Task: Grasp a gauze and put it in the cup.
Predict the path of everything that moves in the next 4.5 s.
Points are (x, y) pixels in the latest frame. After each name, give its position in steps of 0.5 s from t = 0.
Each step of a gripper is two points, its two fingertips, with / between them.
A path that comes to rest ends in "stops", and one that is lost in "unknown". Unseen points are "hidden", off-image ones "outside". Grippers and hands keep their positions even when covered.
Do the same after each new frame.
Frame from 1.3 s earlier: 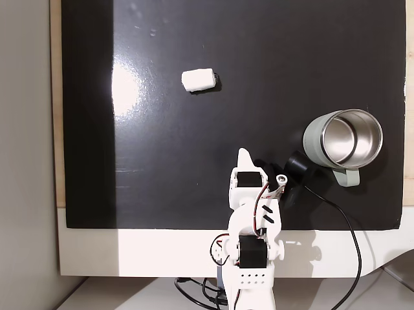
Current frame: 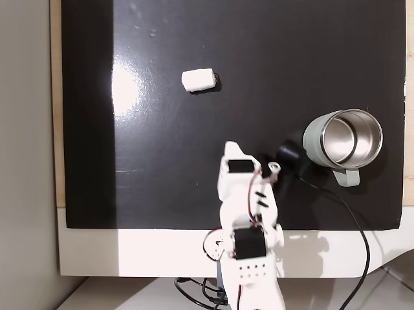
gripper: (225, 135)/(225, 135) (206, 98)/(215, 100) (185, 90)/(212, 97) (183, 91)/(209, 98) (188, 93)/(206, 99) (195, 88)/(198, 89) (207, 79)/(212, 81) (308, 114)/(312, 117) (338, 139)/(342, 142) (347, 135)/(351, 138)

